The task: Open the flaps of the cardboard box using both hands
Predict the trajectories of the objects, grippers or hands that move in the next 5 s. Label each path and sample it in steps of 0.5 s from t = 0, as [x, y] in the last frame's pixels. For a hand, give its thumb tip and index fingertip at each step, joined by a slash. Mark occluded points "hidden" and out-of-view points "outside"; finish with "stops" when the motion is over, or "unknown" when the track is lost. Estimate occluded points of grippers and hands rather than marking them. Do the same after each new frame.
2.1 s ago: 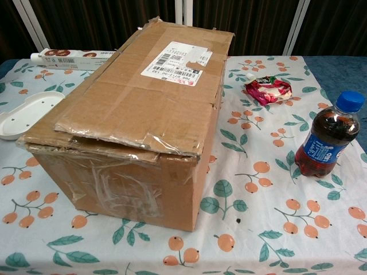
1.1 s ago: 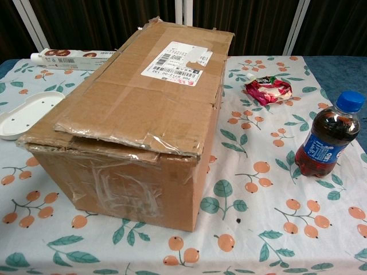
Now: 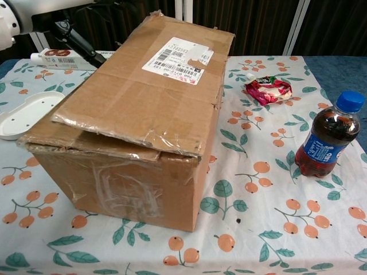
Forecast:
left robot hand: [115, 67]/[134, 11] outside outside [245, 8]/[252, 0] outside outside outside outside outside outside outside
right robot hand: outside outside outside outside outside outside outside [237, 31]/[181, 3] [214, 62]/[154, 9] [204, 76]/[144, 24] [179, 41]/[127, 0]

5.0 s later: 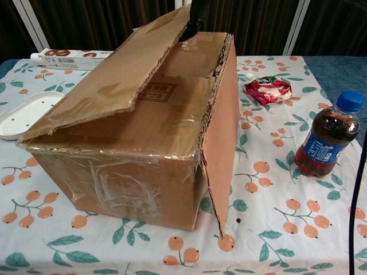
brown cardboard box: [142, 125] [131, 115] [131, 120] [136, 128] [136, 128] [136, 128] [135, 129] [131, 132] [129, 130] [124, 121] [117, 119]
right robot hand: [179, 41]/[127, 0] [142, 2]/[100, 0] outside outside [189, 33]/[132, 0] [189, 72]/[130, 15] [169, 76]/[119, 25] [163, 82]/[109, 30] [157, 56]/[107, 3] [147, 24]/[99, 0] outside

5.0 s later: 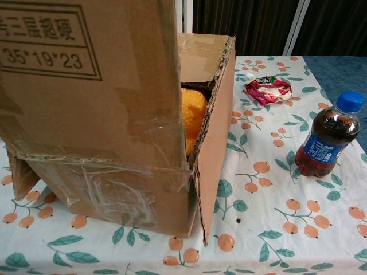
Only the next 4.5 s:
brown cardboard box: [117, 119] [116, 119] [121, 157] [123, 157] [123, 157] [125, 156] [134, 151] [139, 145] [138, 147] [137, 150]
right robot hand: outside [75, 92]/[37, 9] [70, 114]/[43, 19] [138, 83]/[105, 12] [146, 93]/[101, 30] [160, 94]/[116, 33] [168, 63]/[130, 8] outside outside outside

